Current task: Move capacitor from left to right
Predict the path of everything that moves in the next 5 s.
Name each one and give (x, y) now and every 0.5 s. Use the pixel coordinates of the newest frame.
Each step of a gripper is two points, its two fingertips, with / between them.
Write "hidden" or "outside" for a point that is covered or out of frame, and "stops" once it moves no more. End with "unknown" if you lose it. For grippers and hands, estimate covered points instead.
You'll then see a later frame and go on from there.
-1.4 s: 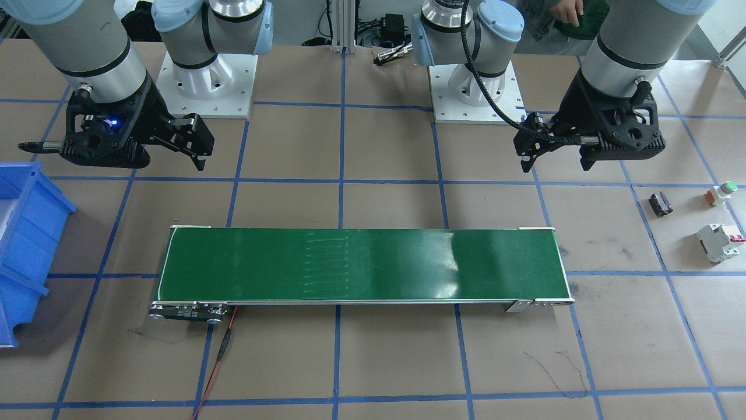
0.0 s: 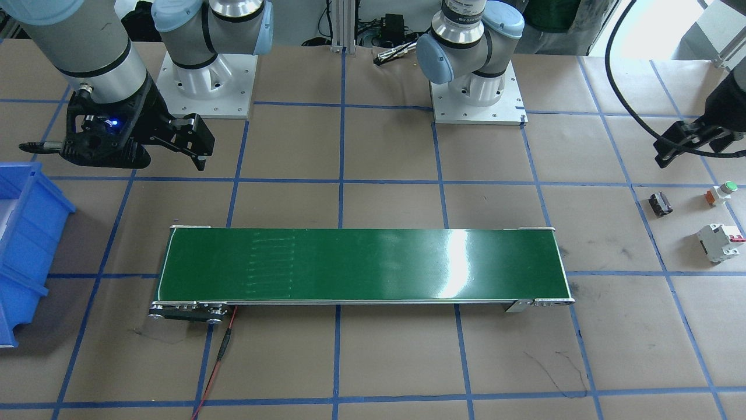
robot's left gripper: (712, 150)/(661, 164) (743, 148)/(695, 155) (723, 178)/(682, 179) (713, 191)/(678, 193) (695, 200)/(662, 200) (687, 203)/(656, 204) (679, 206)/(654, 207) (678, 208)/(656, 209) (676, 210)/(657, 211) (672, 209)/(659, 210) (690, 194)/(677, 197)

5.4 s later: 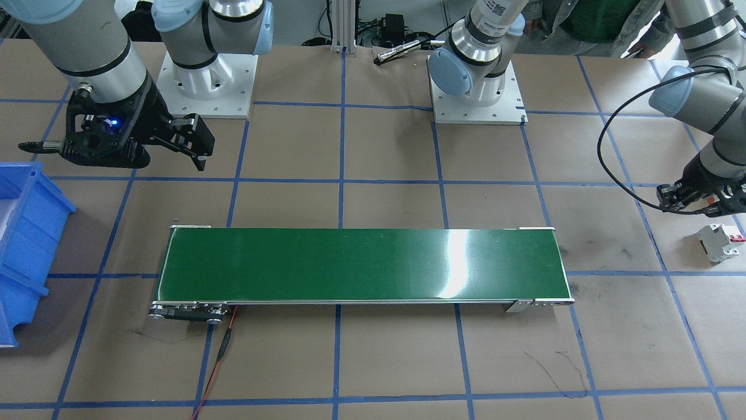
black cylindrical capacitor: (669, 201) (626, 205) (583, 210) (542, 215) (531, 230) (519, 245) (519, 257) (520, 269) (519, 272) (499, 271) (479, 271)
robot's left gripper: (679, 206)/(664, 209) (639, 217)/(622, 220) (602, 225)/(586, 227) (560, 228)/(543, 228) (534, 237)/(518, 235) (532, 253)/(516, 253) (532, 267)/(516, 267) (531, 272)/(515, 272) (535, 275)/(515, 275) (558, 273)/(514, 275) (601, 274)/(547, 277)

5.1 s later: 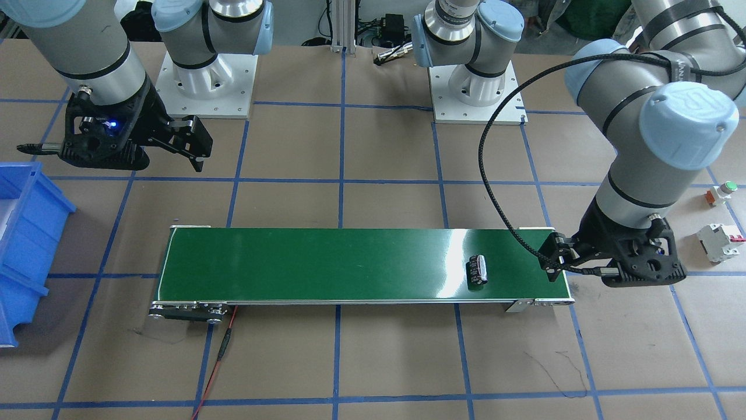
black cylindrical capacitor: (477, 271) (457, 271) (438, 271) (418, 271) (398, 271) (378, 271) (359, 271) (337, 271) (314, 271) (292, 271) (271, 271)
robot's left gripper: (606, 274)/(551, 277) (625, 248)/(566, 253) (569, 221)/(513, 223) (538, 215)/(486, 215) (536, 210)/(484, 209) (541, 192)/(489, 192) (553, 175)/(500, 177) (557, 170)/(503, 173) stops
robot's right gripper: (199, 167)/(141, 164) (202, 174)/(145, 172) (214, 195)/(162, 197) (237, 215)/(194, 220) (242, 223)/(201, 228) (241, 229)/(204, 234) (236, 236)/(199, 241) (231, 237)/(196, 242) (233, 238)/(196, 243) (237, 238)/(201, 244) (240, 242)/(206, 247)

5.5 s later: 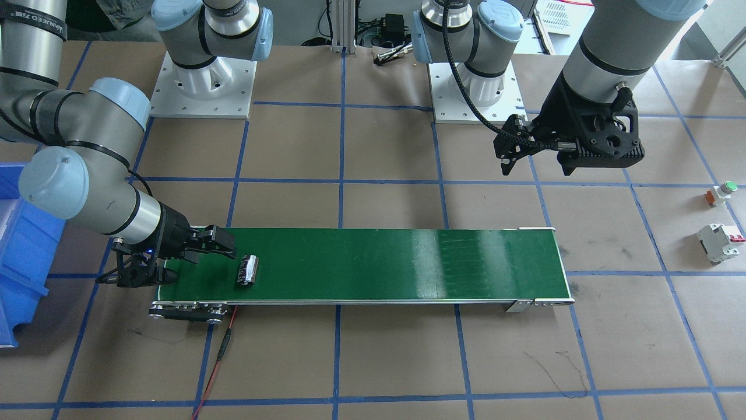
black cylindrical capacitor: (247, 271) (226, 272) (206, 272) (187, 273) (167, 273) hidden hidden hidden hidden hidden hidden
robot's right gripper: (236, 253)/(201, 258) (233, 257)/(199, 261) (232, 263)/(200, 267) (222, 265)/(208, 267) (190, 268)/(174, 269) (107, 247)/(88, 247) (7, 226)/outside outside outside outside outside

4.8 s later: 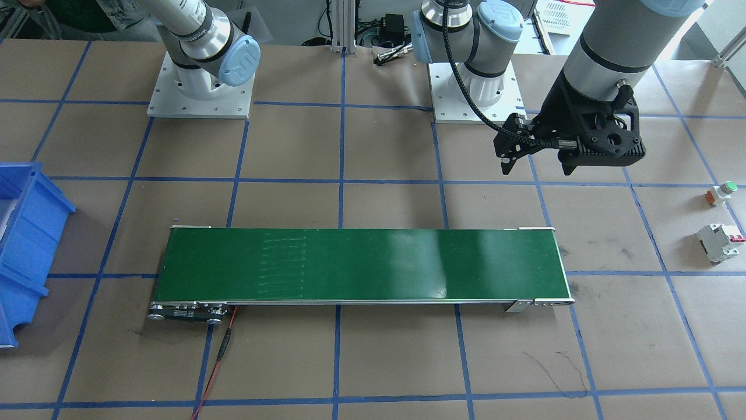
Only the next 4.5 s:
robot's right gripper: outside outside outside outside outside (32, 186)/outside (133, 183)/(73, 174) (185, 181)/(127, 172) (196, 179)/(139, 171) (196, 180)/(138, 172)

